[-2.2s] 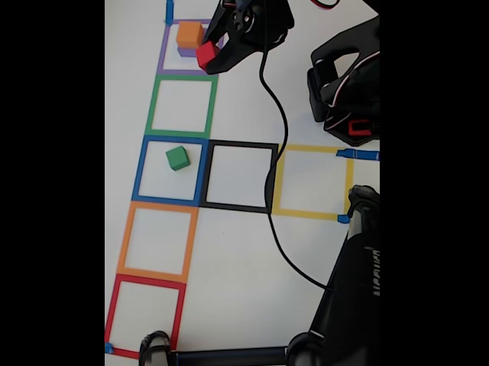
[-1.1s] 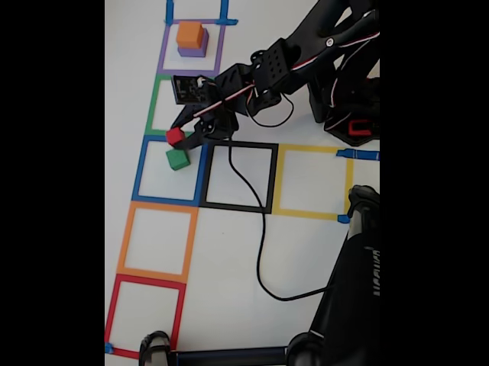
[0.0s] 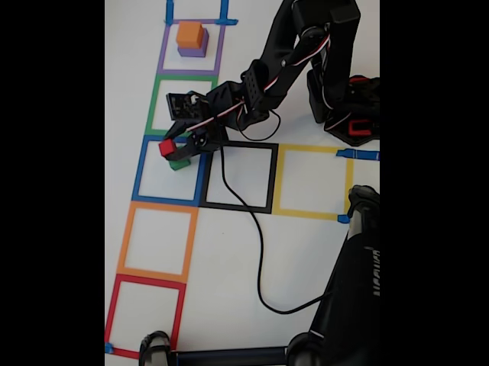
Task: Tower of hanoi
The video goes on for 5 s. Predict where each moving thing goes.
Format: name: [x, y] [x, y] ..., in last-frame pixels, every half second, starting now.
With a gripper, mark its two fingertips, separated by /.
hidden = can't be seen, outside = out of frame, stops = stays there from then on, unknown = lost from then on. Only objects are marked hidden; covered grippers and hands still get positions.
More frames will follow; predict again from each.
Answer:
black robot gripper: [167, 159]/[163, 140] [169, 161]/[165, 142] [171, 164]/[167, 143] [173, 167]/[169, 145] [158, 164]/[153, 141] [151, 145]/[146, 124] [164, 95]/[164, 82] outside outside [168, 6]/[187, 0] [170, 19]/[191, 0]

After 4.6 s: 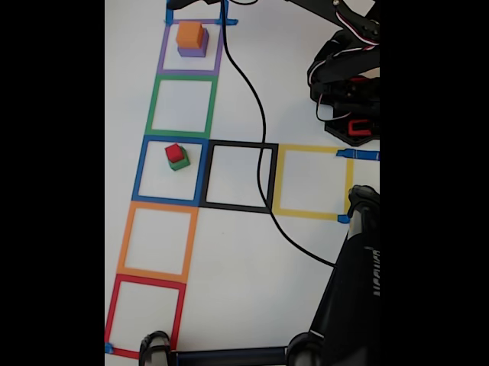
black robot gripper: [168, 6]/[187, 0] [170, 22]/[191, 0] [173, 37]/[196, 0] [175, 50]/[198, 5] [173, 54]/[194, 9] [173, 52]/[194, 11] [174, 50]/[193, 14] [175, 48]/[191, 18] [176, 47]/[189, 21] [177, 42]/[189, 21] [176, 46]/[187, 22]

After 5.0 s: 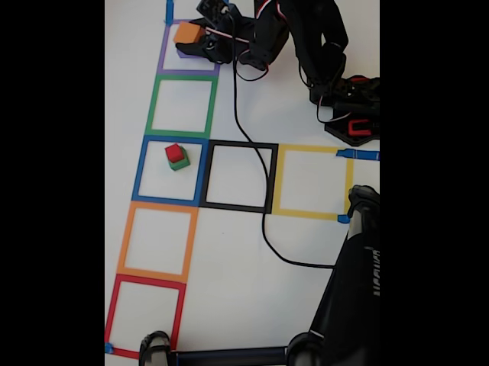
orange cube: [187, 35] [174, 17] [188, 6] [192, 22] [190, 60] [189, 86] [187, 89] [186, 93] [186, 95] [185, 97] [185, 99]
black robot gripper: [176, 46]/[187, 22] [164, 30]/[175, 8] [178, 19]/[185, 1] [183, 37]/[189, 13] [183, 75]/[187, 49] [181, 100]/[185, 74] [179, 103]/[183, 77] [176, 106]/[182, 80] [176, 108]/[181, 82] [176, 111]/[180, 83] [172, 107]/[176, 80]

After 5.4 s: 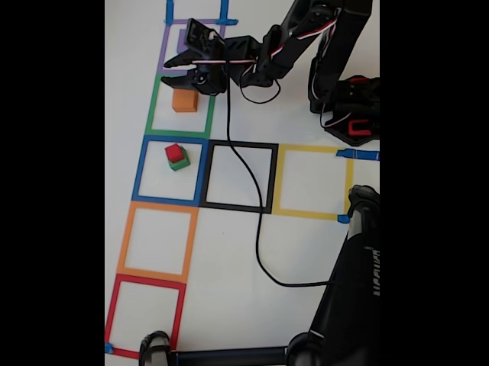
black robot gripper: [161, 79]/[164, 65] [184, 61]/[185, 47] [206, 42]/[206, 29] [206, 59]/[204, 38] [192, 100]/[188, 64] [182, 135]/[175, 90] [181, 154]/[171, 110] [181, 162]/[169, 119] [178, 171]/[166, 129] [177, 178]/[164, 137] [178, 180]/[165, 141]

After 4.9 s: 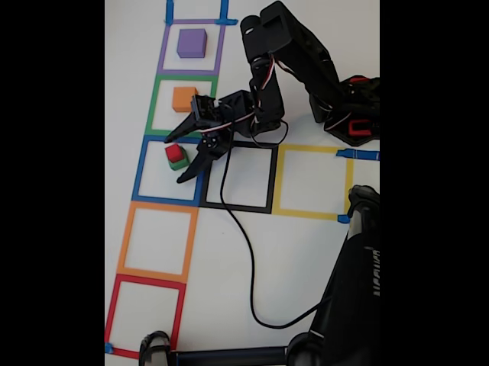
small red cube: [175, 153] [175, 153] [175, 153] [172, 152] [168, 150] [162, 136] [159, 92] [160, 53] hidden hidden [181, 12]
black robot gripper: [178, 181]/[165, 141] [175, 175]/[166, 142] [173, 169]/[168, 144] [169, 164]/[166, 143] [165, 161]/[162, 141] [160, 147]/[157, 129] [156, 105]/[155, 85] [157, 68]/[158, 45] outside [175, 6]/[180, 0] [176, 21]/[183, 4]

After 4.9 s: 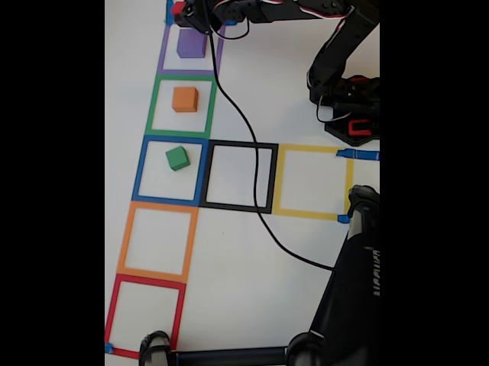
small red cube: [180, 10] [189, 20] [191, 31] [191, 34] [191, 35] [191, 35] [191, 35] [191, 35] [191, 35] hidden [191, 35]
black robot gripper: [175, 19]/[181, 2] [182, 28]/[192, 13] [184, 39]/[194, 23] [183, 43]/[194, 25] [180, 43]/[192, 24] [174, 35]/[184, 18] [170, 27]/[175, 15] [186, 49]/[188, 32] [203, 72]/[201, 50] [186, 129]/[178, 88] [186, 154]/[175, 110]

